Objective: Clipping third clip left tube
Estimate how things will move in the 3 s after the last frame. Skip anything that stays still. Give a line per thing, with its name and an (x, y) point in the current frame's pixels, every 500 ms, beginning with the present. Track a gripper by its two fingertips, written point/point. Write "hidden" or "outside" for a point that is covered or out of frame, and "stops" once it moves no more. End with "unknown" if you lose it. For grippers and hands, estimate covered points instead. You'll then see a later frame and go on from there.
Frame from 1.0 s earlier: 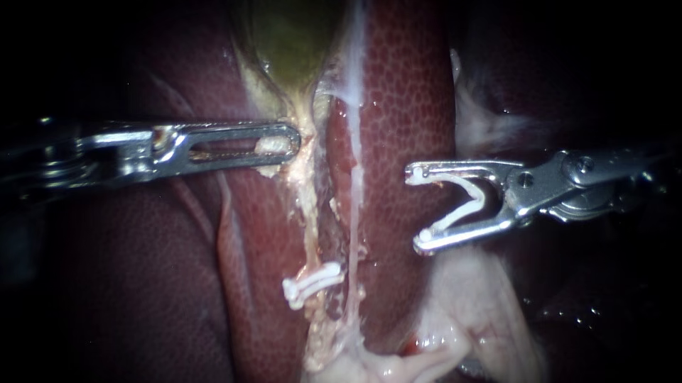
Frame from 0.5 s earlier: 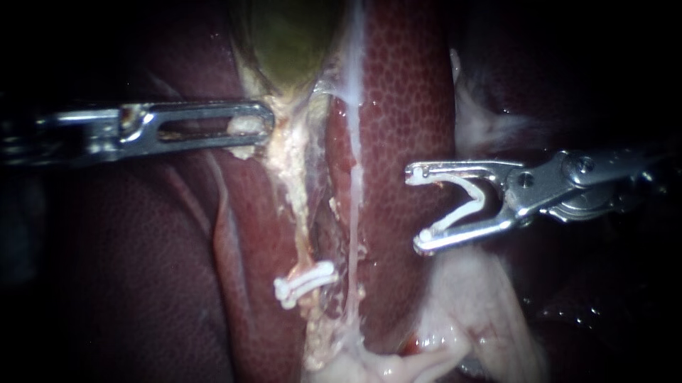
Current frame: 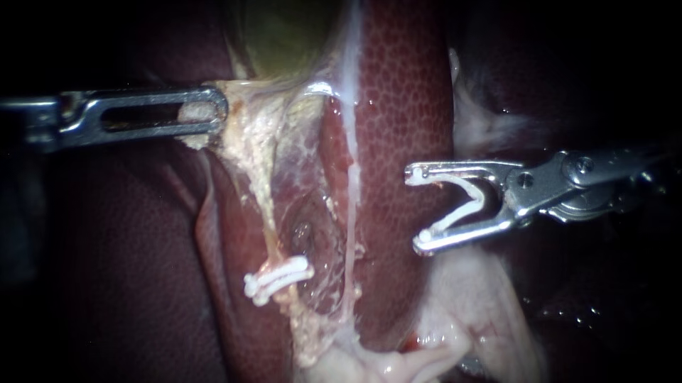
white surgical clip: (452, 202) (410, 212) (312, 231) (280, 247) (259, 248) (256, 244) (260, 238)
right gripper: (406, 171)/(416, 249) (369, 179)/(374, 255) (277, 203)/(281, 269) (248, 215)/(244, 284) (221, 222)/(228, 285) (216, 219)/(227, 280) (218, 229)/(225, 262)

